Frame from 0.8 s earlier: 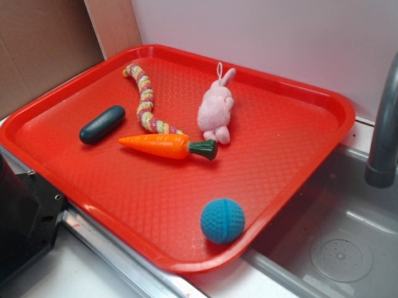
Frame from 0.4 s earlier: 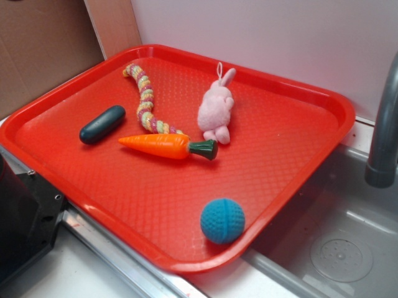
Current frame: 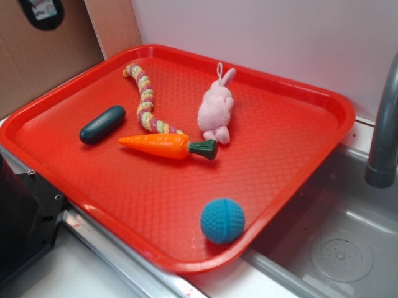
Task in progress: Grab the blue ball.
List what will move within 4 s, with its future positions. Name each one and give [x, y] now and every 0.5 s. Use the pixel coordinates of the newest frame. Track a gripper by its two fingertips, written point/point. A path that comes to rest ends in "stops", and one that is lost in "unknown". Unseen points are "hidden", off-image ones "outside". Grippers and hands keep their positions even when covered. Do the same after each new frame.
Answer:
blue ball: [223, 221] [223, 221] [223, 221] [224, 220] [227, 219] [227, 215] [216, 197] [167, 136] [123, 82]
robot's right gripper: outside/[53, 16] [112, 36]/[99, 70] [181, 86]/[140, 124] [222, 150]/[178, 188] [235, 196]/[192, 236] [246, 219]/[212, 250] [239, 220]/[218, 240] [183, 141]/[176, 158] [90, 68]/[96, 76]

